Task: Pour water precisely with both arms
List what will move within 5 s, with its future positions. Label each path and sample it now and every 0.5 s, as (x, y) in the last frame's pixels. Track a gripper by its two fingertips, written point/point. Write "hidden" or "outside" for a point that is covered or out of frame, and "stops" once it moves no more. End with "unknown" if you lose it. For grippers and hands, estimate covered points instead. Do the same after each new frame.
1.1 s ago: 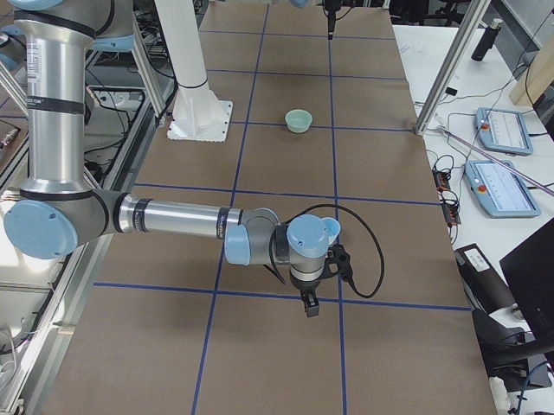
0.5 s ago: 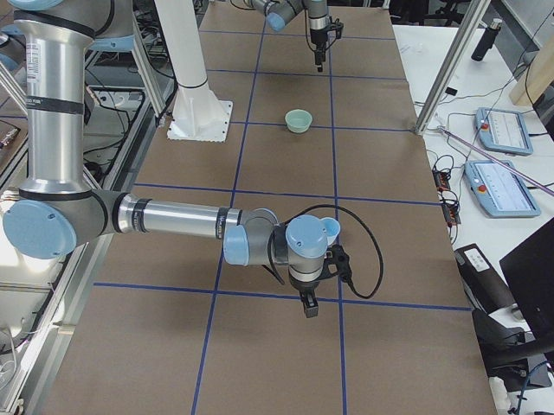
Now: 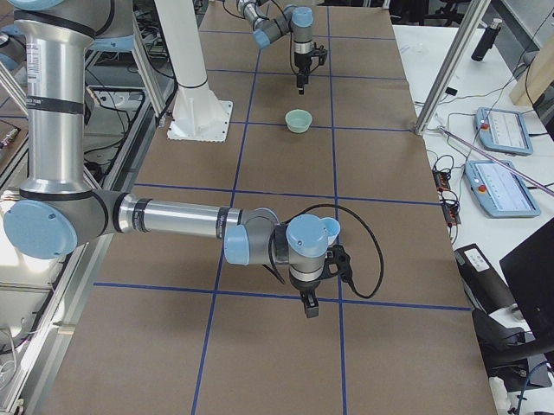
pale green bowl: (299, 121) (299, 121) (299, 121) (299, 121) (299, 119) (299, 115) (302, 102) (306, 85) (310, 67) (308, 59) (303, 57)
robot's left gripper: (306, 86)/(301, 96) (299, 93)/(298, 104) (298, 103)/(298, 114) (299, 109)/(299, 119) (299, 115)/(299, 116) (299, 112)/(299, 112) (306, 97)/(306, 97) (311, 74)/(311, 75) (313, 53)/(313, 53) (309, 46)/(309, 46) (304, 51)/(304, 51)

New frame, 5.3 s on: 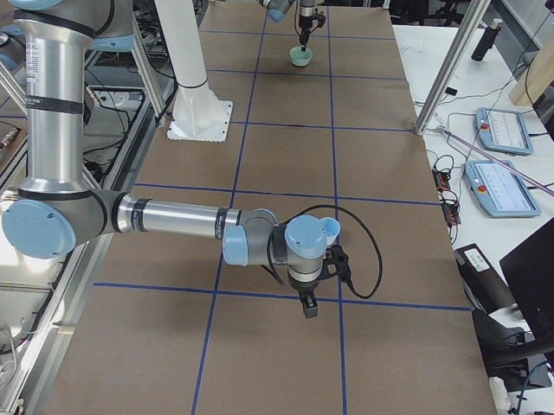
robot's left gripper: (304, 51)/(304, 52) (306, 47)/(303, 51) (317, 23)/(314, 28) outside/(317, 4) outside outside outside outside stops

